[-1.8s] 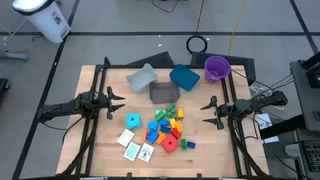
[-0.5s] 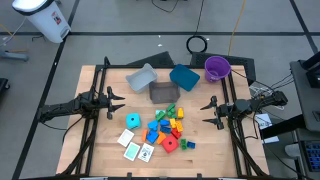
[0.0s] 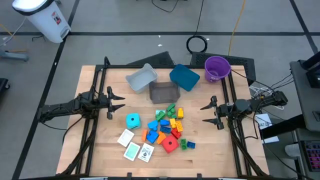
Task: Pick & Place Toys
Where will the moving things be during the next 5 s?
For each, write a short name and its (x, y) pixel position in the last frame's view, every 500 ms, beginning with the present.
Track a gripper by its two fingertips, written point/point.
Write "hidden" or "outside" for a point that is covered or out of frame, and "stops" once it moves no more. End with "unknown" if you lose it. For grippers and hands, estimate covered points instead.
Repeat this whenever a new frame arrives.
robot's left gripper: (126, 99)/(126, 105) (126, 99)/(126, 105) (126, 99)/(126, 105) (126, 99)/(126, 105) (126, 99)/(126, 105) (125, 98)/(126, 104) (122, 94)/(121, 98) (124, 95)/(123, 99) (131, 101)/(130, 106) (134, 116)/(132, 127) (133, 117)/(132, 127)

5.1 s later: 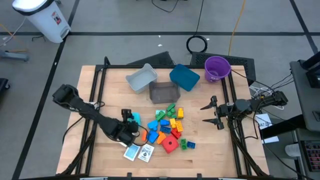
turquoise foam die: (133, 120) (134, 118) (134, 109) (132, 91) (128, 71) (131, 75) (135, 78) (135, 81) (135, 83) stops
robot's left gripper: (133, 117)/(133, 127) (133, 116)/(134, 123) (132, 113)/(133, 120) (134, 90)/(137, 95) (128, 70)/(131, 74) (131, 75)/(133, 78) (133, 79)/(135, 82) (133, 82)/(136, 86) (132, 80)/(136, 87) (134, 81)/(139, 89) (134, 93)/(135, 101)

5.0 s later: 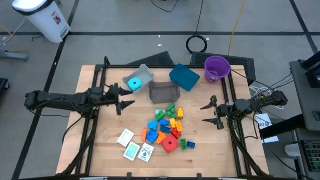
red foam die: (170, 144) (170, 144) (170, 144) (170, 144) (170, 144) (170, 144) (169, 143) (168, 142) (164, 142) (161, 142) (156, 141)
purple bucket: (217, 69) (217, 69) (217, 69) (217, 69) (212, 70) (208, 71) stops
robot's left gripper: (134, 93)/(135, 101) (134, 95)/(135, 104) (135, 96)/(137, 104) (135, 93)/(137, 102) (134, 92)/(137, 100) (136, 96)/(140, 103) (137, 97)/(141, 103) (138, 97)/(141, 104) (138, 98)/(141, 104) (142, 106)/(142, 115) (140, 129)/(136, 140)
robot's right gripper: (202, 120)/(200, 111) (215, 114)/(209, 106) (218, 111)/(211, 103) (198, 123)/(194, 114) (164, 144)/(163, 132) (168, 156)/(166, 143) (172, 153)/(169, 143) (174, 146)/(172, 140) (169, 148)/(168, 143) (166, 148)/(166, 143) (159, 145)/(159, 140)

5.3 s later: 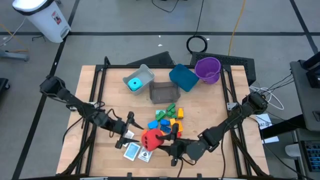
red foam die: (153, 139) (151, 140) (149, 140) (150, 141) (152, 142) (151, 142) (151, 142) (151, 141) (153, 142) (152, 147) (146, 145)
robot's left gripper: (144, 130)/(140, 142) (146, 128)/(141, 143) (147, 132)/(143, 146) (153, 132)/(150, 145) (152, 134)/(148, 147) (148, 136)/(145, 149) (149, 134)/(145, 150) (152, 132)/(147, 150) (152, 138)/(148, 150) (151, 141)/(147, 153) (147, 142)/(145, 150)

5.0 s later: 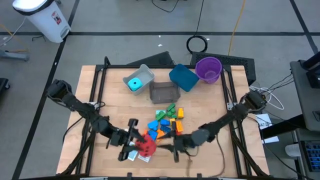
red foam die: (146, 145) (107, 151) hidden hidden (102, 150) (102, 149) (104, 146) (107, 141) (109, 141) (113, 141) (116, 139)
white playing card: (126, 138) (126, 138) (126, 138) (126, 138) (126, 138) (126, 138) (126, 138) (126, 138) (127, 137) (130, 136) (132, 135)
robot's left gripper: (147, 142)/(145, 150) (147, 122)/(148, 126) (123, 119)/(122, 125) (125, 156)/(122, 168) (111, 152)/(115, 161) (94, 154)/(100, 161) (100, 144)/(106, 150) (103, 142)/(109, 149) (104, 141)/(109, 149) (106, 141)/(112, 151) (110, 137)/(116, 148)
robot's right gripper: (156, 141)/(156, 136) (155, 131)/(155, 127) stops

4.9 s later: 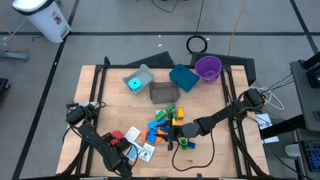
red foam die: (115, 139) (117, 138) (117, 137) (116, 135) (119, 132) (124, 125) (130, 93) (138, 71) hidden hidden (146, 78)
purple bucket: (209, 69) (209, 69) (209, 69) (209, 69) (208, 69) (208, 70) (209, 70) (210, 69) (213, 68) stops
ace of spades card: (146, 152) (146, 152) (146, 152) (146, 152) (148, 154) (151, 156) stops
robot's left gripper: (108, 138)/(115, 149) (111, 137)/(117, 148) (113, 134)/(119, 144) (113, 131)/(119, 140) (114, 132)/(118, 138) (120, 124)/(125, 130) (123, 91)/(129, 96) (136, 69)/(141, 74) (141, 71)/(145, 75) (142, 74)/(148, 81) (143, 70)/(150, 79)
robot's right gripper: (154, 133)/(154, 127) (154, 133)/(154, 127) (154, 133)/(154, 127) (154, 133)/(154, 127) (154, 134)/(155, 128) (155, 140)/(155, 134) (164, 136)/(165, 129) (179, 114)/(183, 110) (191, 105)/(194, 101) (192, 103)/(196, 98) (193, 102)/(196, 98)

